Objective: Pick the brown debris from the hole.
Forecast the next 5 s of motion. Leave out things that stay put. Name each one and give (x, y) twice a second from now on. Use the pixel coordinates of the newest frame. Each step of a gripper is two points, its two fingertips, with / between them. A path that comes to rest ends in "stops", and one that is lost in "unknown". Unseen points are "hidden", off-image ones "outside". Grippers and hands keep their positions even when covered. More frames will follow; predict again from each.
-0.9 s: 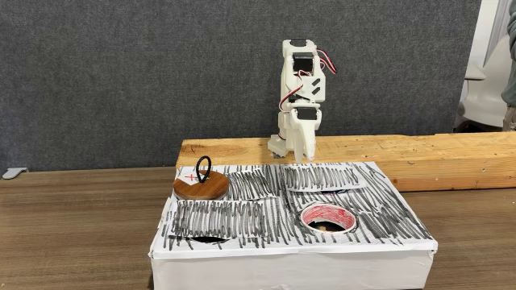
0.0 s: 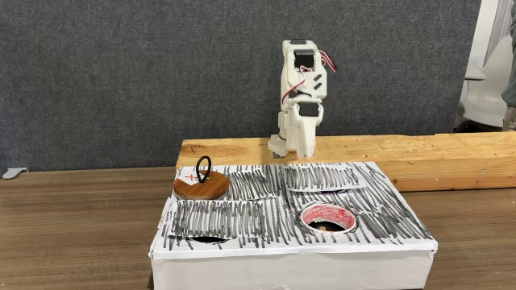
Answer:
brown debris piece: (324, 233) (324, 233) (324, 233) (324, 233) hidden hidden (322, 225) (319, 200) (293, 135) (271, 101) (260, 115)
white robot gripper: (310, 156)/(301, 157) (326, 187)/(313, 181) (342, 218)/(325, 205) (344, 235)/(327, 226) (332, 240)/(320, 234) (329, 241)/(319, 234) (323, 237)/(318, 231) (320, 210)/(316, 205) (292, 144)/(292, 141) (266, 109)/(269, 108) (252, 105)/(256, 106)

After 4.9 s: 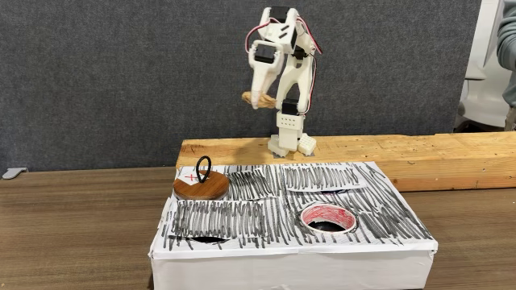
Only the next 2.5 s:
brown debris piece: (259, 100) (263, 173) (266, 232) hidden hidden hidden
white robot gripper: (254, 108)/(257, 106) (243, 95)/(250, 106) (234, 84)/(244, 106) stops

